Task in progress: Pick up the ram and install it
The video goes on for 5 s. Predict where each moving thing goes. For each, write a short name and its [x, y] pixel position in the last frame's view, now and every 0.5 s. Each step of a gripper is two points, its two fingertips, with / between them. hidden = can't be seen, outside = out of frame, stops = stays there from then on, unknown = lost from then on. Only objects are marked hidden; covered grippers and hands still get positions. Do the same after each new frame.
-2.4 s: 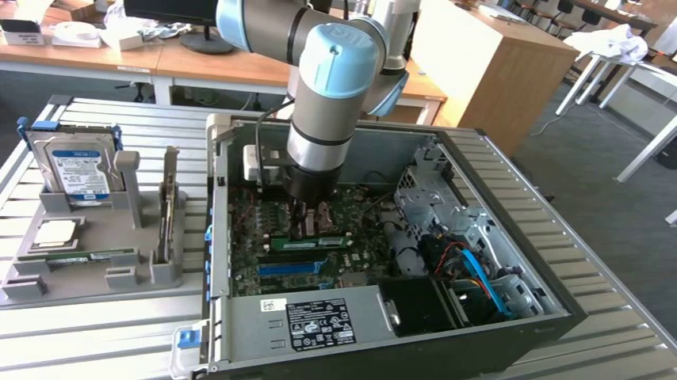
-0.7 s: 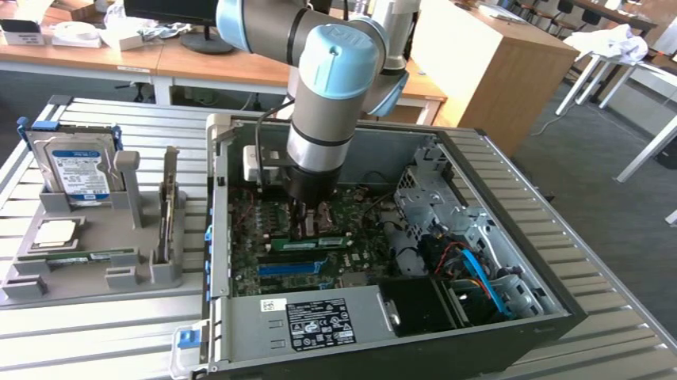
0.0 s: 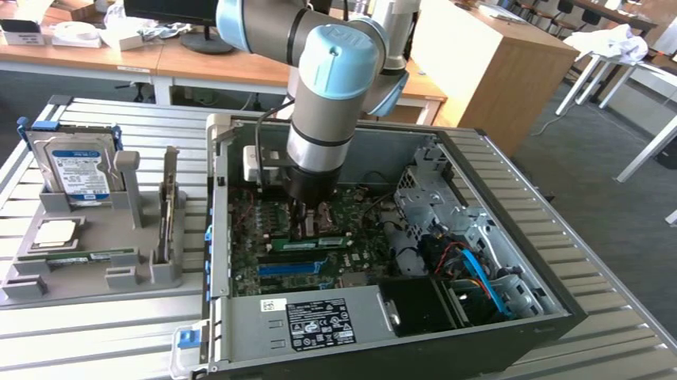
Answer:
gripper: [294, 241]/[294, 241] [294, 241]/[294, 241] [294, 241]/[294, 241] [294, 239]/[294, 239] [295, 236]/[295, 236] [296, 232]/[296, 232] [297, 228]/[297, 228] [298, 223]/[298, 223] [299, 218]/[299, 218] [300, 213]/[300, 213] [301, 208]/[301, 208]

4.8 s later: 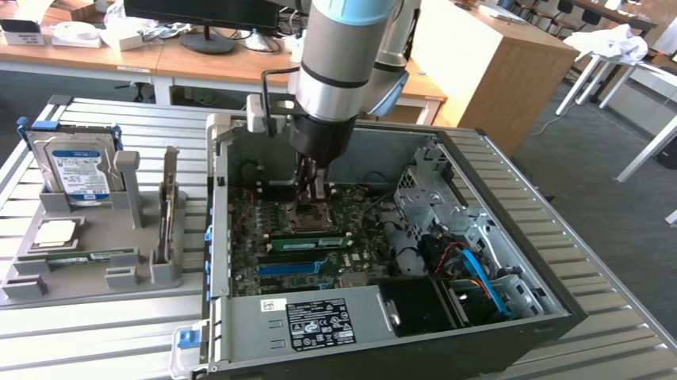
gripper: [301, 210]/[301, 210] [302, 205]/[302, 205] [303, 199]/[303, 199] [305, 194]/[305, 194] [306, 189]/[306, 189] [307, 184]/[307, 184] [307, 182]/[307, 182] [308, 182]/[308, 182] [311, 182]/[311, 182] [316, 182]/[316, 182] [321, 182]/[321, 182]

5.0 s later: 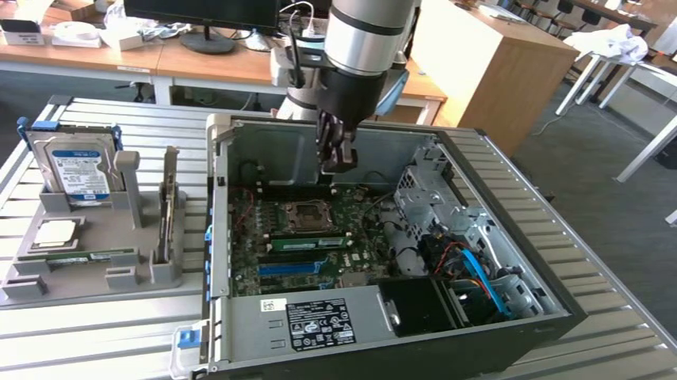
gripper: [321, 182]/[321, 182] [328, 182]/[328, 182] [335, 182]/[335, 183] [340, 182]/[340, 183] stops

